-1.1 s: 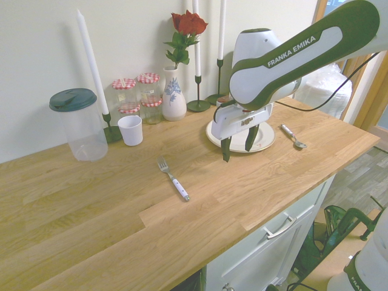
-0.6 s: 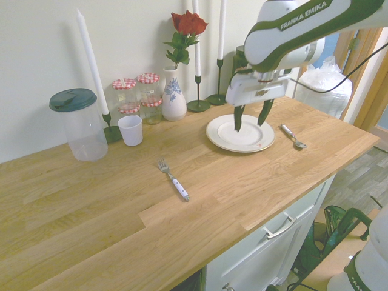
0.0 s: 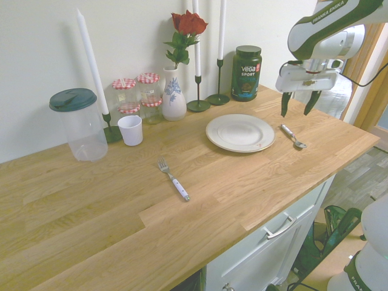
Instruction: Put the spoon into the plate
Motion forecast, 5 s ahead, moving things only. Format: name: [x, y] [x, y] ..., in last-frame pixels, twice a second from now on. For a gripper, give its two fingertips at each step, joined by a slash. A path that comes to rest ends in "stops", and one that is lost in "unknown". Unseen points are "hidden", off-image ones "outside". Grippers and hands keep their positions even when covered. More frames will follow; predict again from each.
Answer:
white-handled spoon: [293, 137] [293, 137] [293, 137] [293, 136] [292, 132] [291, 127] [287, 116] [263, 114] [251, 129] [250, 135] [249, 137]
robot gripper: [283, 117]/[305, 115] [280, 122]/[299, 120] [277, 127]/[293, 125] [275, 130]/[288, 129] [276, 125]/[285, 124] [276, 120]/[283, 118] [273, 106]/[278, 105] [249, 105]/[254, 103] [237, 120]/[242, 118] [235, 126]/[240, 124] [235, 130]/[239, 128]

